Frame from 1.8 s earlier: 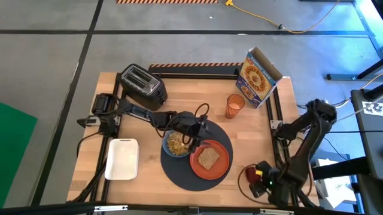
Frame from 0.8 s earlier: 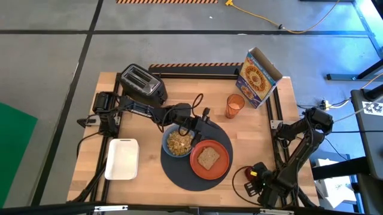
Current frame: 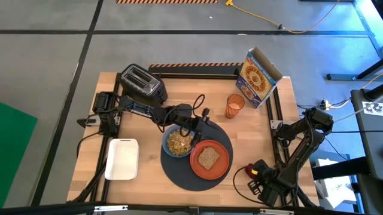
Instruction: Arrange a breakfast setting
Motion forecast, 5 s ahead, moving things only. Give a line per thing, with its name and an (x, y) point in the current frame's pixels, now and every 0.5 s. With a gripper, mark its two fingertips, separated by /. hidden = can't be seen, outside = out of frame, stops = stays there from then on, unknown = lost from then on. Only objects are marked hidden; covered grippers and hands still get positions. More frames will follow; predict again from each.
dark red apple: (253, 171) (249, 177) (235, 155) (217, 150) (218, 151) (218, 152) (219, 151) (220, 153) (222, 161) stops
robot's left gripper: (219, 130)/(215, 139) (218, 132)/(215, 141) (217, 143)/(212, 152) (219, 143)/(213, 154) (217, 142)/(211, 155) (215, 145)/(207, 158) (215, 145)/(207, 158) (216, 138)/(210, 152) (214, 130)/(210, 144) (210, 119)/(207, 134) (206, 111)/(204, 126)
robot's right gripper: (260, 179)/(261, 179) (257, 184)/(257, 184) (240, 164)/(240, 164) (221, 151)/(222, 150) (222, 151)/(222, 151) (223, 151)/(223, 151) (218, 147)/(218, 147) (221, 149)/(221, 149) (221, 162)/(221, 162) (221, 164)/(221, 163) (221, 164)/(223, 157)

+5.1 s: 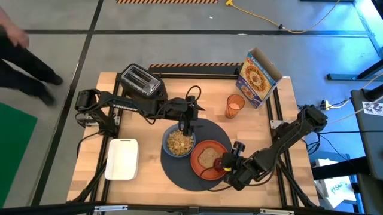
robot's left gripper: (205, 111)/(204, 126) (204, 112)/(204, 127) (183, 107)/(185, 122) (174, 110)/(178, 125) (169, 113)/(175, 126) (168, 111)/(175, 123) (168, 109)/(176, 122) (161, 90)/(170, 102) (152, 84)/(162, 94) (153, 88)/(163, 98) (158, 90)/(167, 101)
robot's right gripper: (221, 164)/(223, 156) (221, 149)/(225, 139) (224, 127)/(228, 118) (207, 121)/(209, 112) (208, 107)/(211, 97) (226, 82)/(233, 74) (227, 84)/(234, 76) (228, 83)/(234, 75) (235, 77)/(242, 70) (229, 98)/(234, 90) (225, 105)/(229, 97)

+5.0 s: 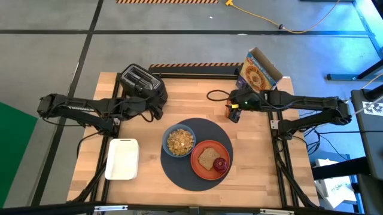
translucent orange cup: (235, 106) (235, 106) (234, 105) (235, 102) (223, 90) (209, 100) (208, 108) (208, 116) (208, 122) stops
robot's left gripper: (158, 90)/(167, 101) (158, 90)/(167, 101) (157, 90)/(167, 101) (161, 92)/(169, 103) (168, 96)/(175, 108) (175, 103)/(181, 115) (175, 103)/(181, 115) (175, 104)/(181, 116) (175, 104)/(180, 116) (173, 102)/(180, 114) (171, 99)/(178, 111)
robot's right gripper: (225, 105)/(229, 97) (229, 108)/(233, 100) (228, 111)/(231, 105) (230, 109)/(230, 109) (223, 98)/(224, 98) (211, 107)/(211, 107) (208, 125)/(208, 125) (209, 131)/(209, 131) (207, 132)/(207, 130) (205, 131)/(204, 124) (209, 120)/(209, 112)

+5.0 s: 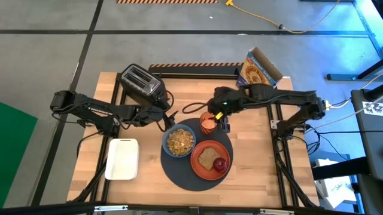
robot's left gripper: (171, 99)/(178, 111) (174, 103)/(181, 115) (186, 112)/(188, 128) (173, 113)/(173, 125) (158, 113)/(158, 117) (153, 116)/(153, 116) (149, 121)/(149, 121) (149, 121)/(149, 121) (150, 124)/(150, 124) (152, 127)/(152, 127) (152, 126)/(152, 126)
robot's right gripper: (209, 120)/(209, 112) (213, 118)/(213, 110) (221, 119)/(221, 111) (227, 121)/(227, 113) (232, 115)/(232, 112) (238, 111)/(238, 111) (243, 119)/(243, 119) (242, 122)/(242, 122) stops

